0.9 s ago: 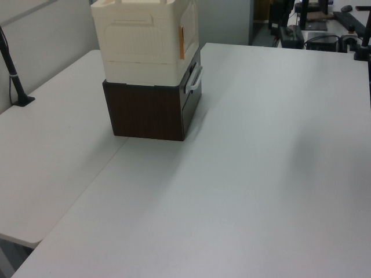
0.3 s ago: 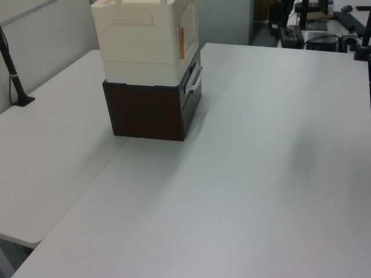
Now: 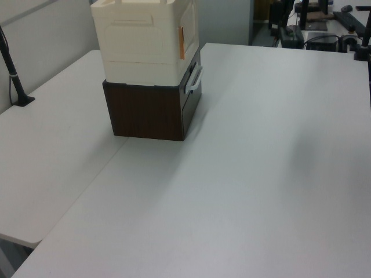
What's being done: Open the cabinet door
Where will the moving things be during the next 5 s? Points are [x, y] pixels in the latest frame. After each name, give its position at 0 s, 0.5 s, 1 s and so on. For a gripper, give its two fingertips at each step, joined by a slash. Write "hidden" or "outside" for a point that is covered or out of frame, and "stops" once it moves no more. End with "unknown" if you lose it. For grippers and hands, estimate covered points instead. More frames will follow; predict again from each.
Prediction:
gripper: [283, 28]/[274, 37] [282, 27]/[277, 36] [274, 20]/[273, 31] [242, 18]/[240, 26] [217, 22]/[215, 27] [198, 27]/[195, 32] [190, 29]/[186, 34] [183, 33]/[179, 37] stops

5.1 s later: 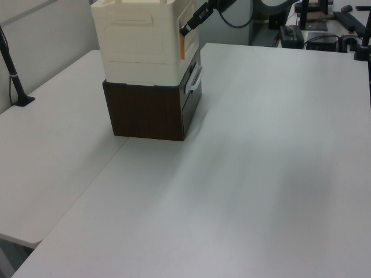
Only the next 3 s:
cream cabinet door with orange handle: [187, 31] [193, 31] [203, 30] [221, 25] [228, 19] [230, 15] [230, 14]
gripper: [183, 34]/[182, 35] [196, 34]/[195, 35] [217, 33]/[216, 35] [262, 21]/[254, 25] [292, 2]/[280, 5] outside [285, 23]/[277, 30]

